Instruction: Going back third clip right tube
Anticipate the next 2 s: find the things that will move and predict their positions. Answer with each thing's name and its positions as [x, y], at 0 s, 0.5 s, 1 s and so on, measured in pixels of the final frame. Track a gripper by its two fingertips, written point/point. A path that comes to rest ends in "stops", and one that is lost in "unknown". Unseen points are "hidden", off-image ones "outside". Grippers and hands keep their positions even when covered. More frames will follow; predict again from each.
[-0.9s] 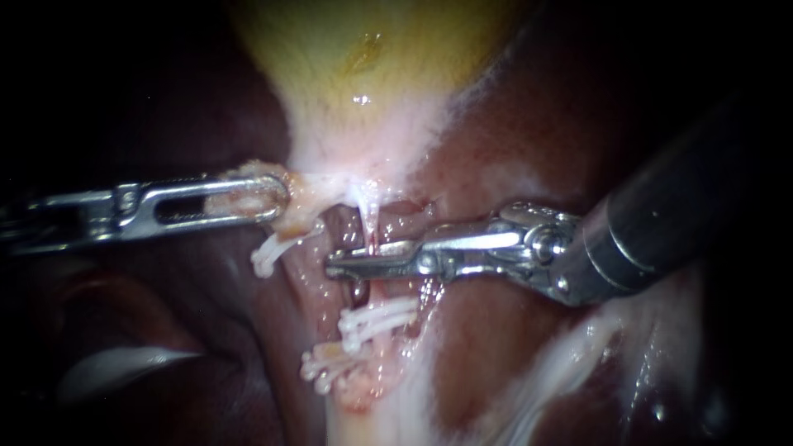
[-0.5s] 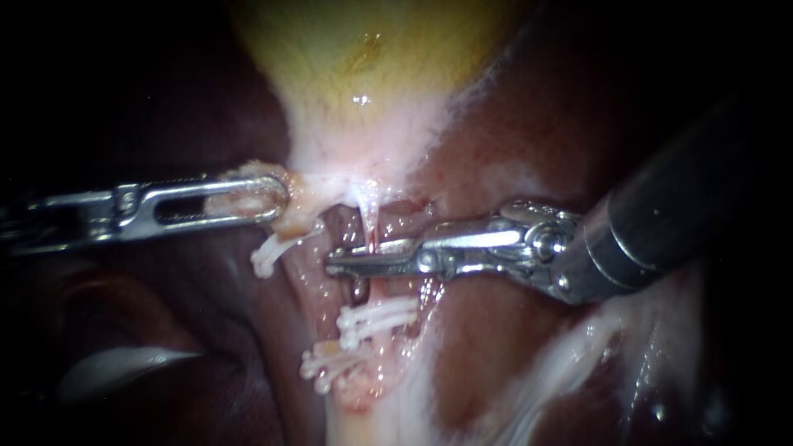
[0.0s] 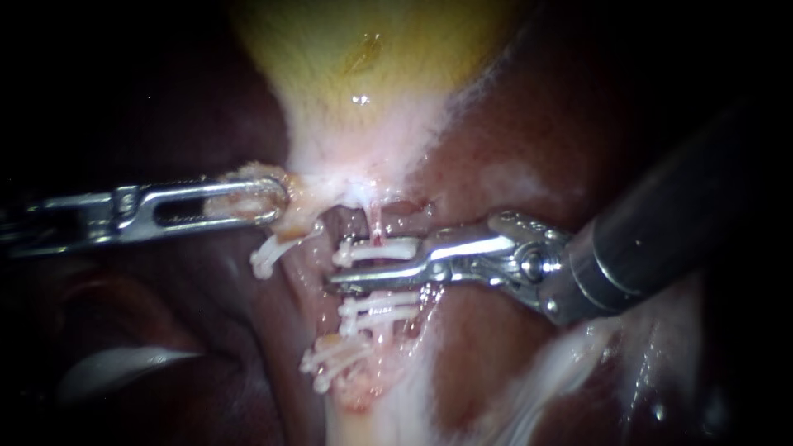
left gripper: [289, 193]/[284, 203] [287, 193]/[283, 203] [285, 193]/[280, 203] [284, 193]/[279, 203] [321, 194]/[316, 204]
right gripper: [338, 245]/[328, 282] [347, 232]/[339, 276] [429, 213]/[429, 284] [477, 206]/[480, 284] [480, 208]/[482, 286]

